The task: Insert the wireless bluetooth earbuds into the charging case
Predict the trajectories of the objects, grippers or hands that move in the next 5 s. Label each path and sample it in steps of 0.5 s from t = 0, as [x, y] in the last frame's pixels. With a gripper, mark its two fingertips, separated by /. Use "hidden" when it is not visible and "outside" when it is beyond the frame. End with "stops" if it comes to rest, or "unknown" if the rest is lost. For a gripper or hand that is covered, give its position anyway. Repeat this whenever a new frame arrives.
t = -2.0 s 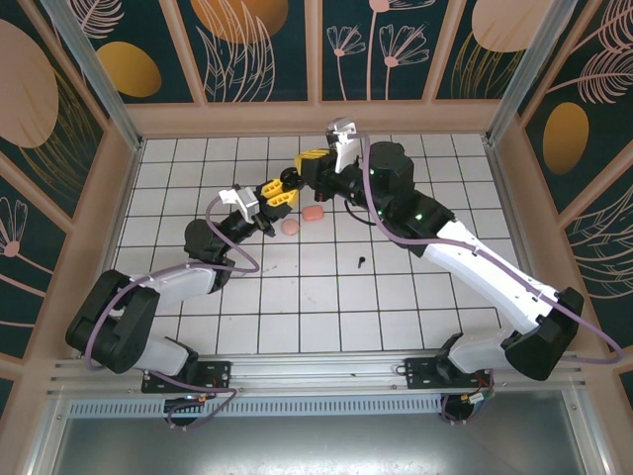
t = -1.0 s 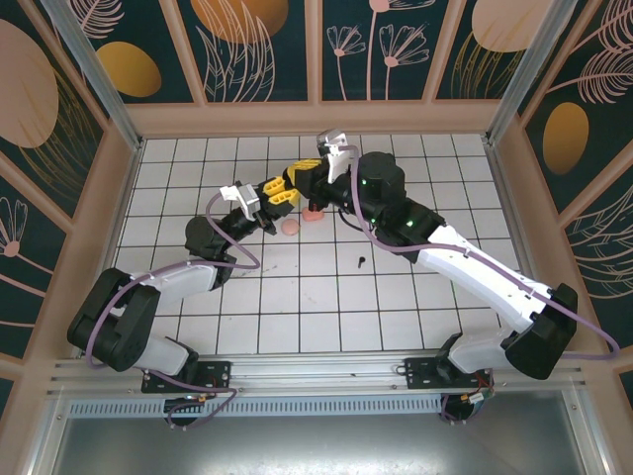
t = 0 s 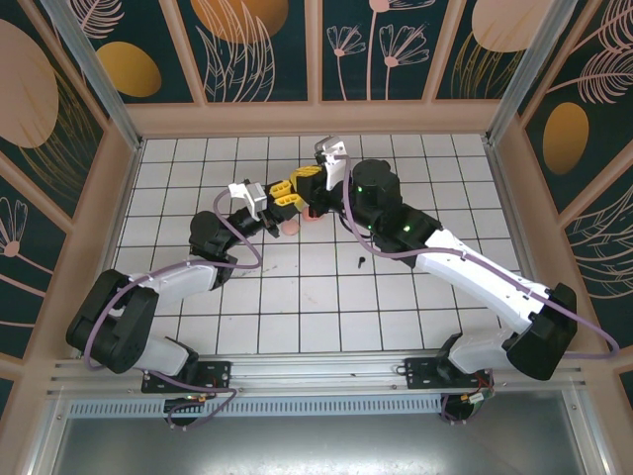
robot's right gripper: [296, 174]/[298, 174] [298, 174]/[299, 173] [293, 181]/[294, 180] [284, 187]/[303, 173] [351, 170]/[375, 170] [365, 255]/[384, 261] [361, 255]/[377, 262] [359, 253]/[371, 258] [358, 256]/[369, 259] [361, 257]/[367, 259] [358, 254]/[362, 255]

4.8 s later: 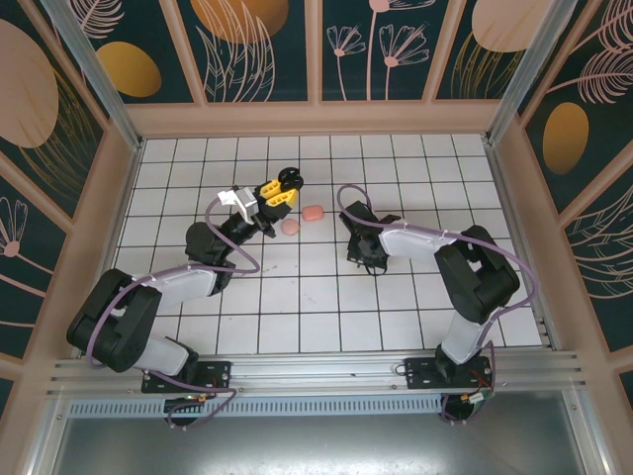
black round charging case: [291, 179] [294, 182] [299, 184] [304, 184] [305, 182] [305, 181] [305, 181] [305, 181] [306, 180] [308, 181] [311, 189]
black earbud: [289, 180] [292, 183] [297, 185] [301, 184] [302, 182] [302, 181] [302, 181] hidden hidden hidden [307, 182]
robot's left gripper: [290, 185]/[293, 189] [292, 188]/[295, 192] [297, 191]/[300, 196] [303, 190]/[305, 194] [303, 186]/[305, 191] [303, 185]/[305, 190] [304, 186]/[306, 190] [305, 187]/[307, 191] [305, 185]/[307, 189] [307, 186]/[309, 191] [310, 189]/[312, 194]
robot's right gripper: [361, 257]/[365, 258] [353, 221]/[356, 222] [341, 153]/[346, 153] [315, 163]/[320, 161] [312, 167]/[316, 165] [308, 170]/[311, 169] [305, 173]/[307, 172] [302, 175]/[311, 171] [296, 165]/[318, 157] [315, 123]/[318, 123] [305, 163]/[305, 163]

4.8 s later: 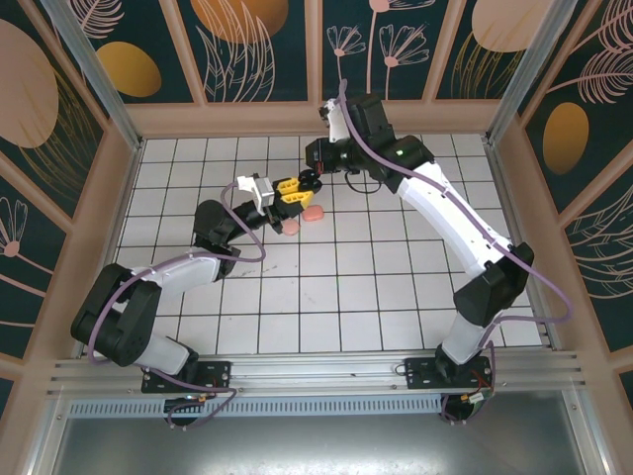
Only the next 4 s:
black round charging case: [310, 182] [313, 198] [316, 215] [318, 232] stops
robot's left gripper: [308, 186]/[310, 191] [313, 191]/[315, 196] [316, 198]/[318, 200] [317, 235]/[319, 235] [314, 233]/[331, 229] [294, 218]/[320, 217] [247, 180]/[282, 188] [168, 211]/[208, 208] [175, 226]/[211, 224]
robot's right gripper: [306, 156]/[307, 156] [315, 175]/[315, 175] [361, 190]/[366, 191] [361, 197]/[367, 198] [358, 195]/[371, 199] [365, 183]/[398, 194] [410, 191]/[445, 205] [435, 209]/[468, 222] [437, 215]/[470, 224]

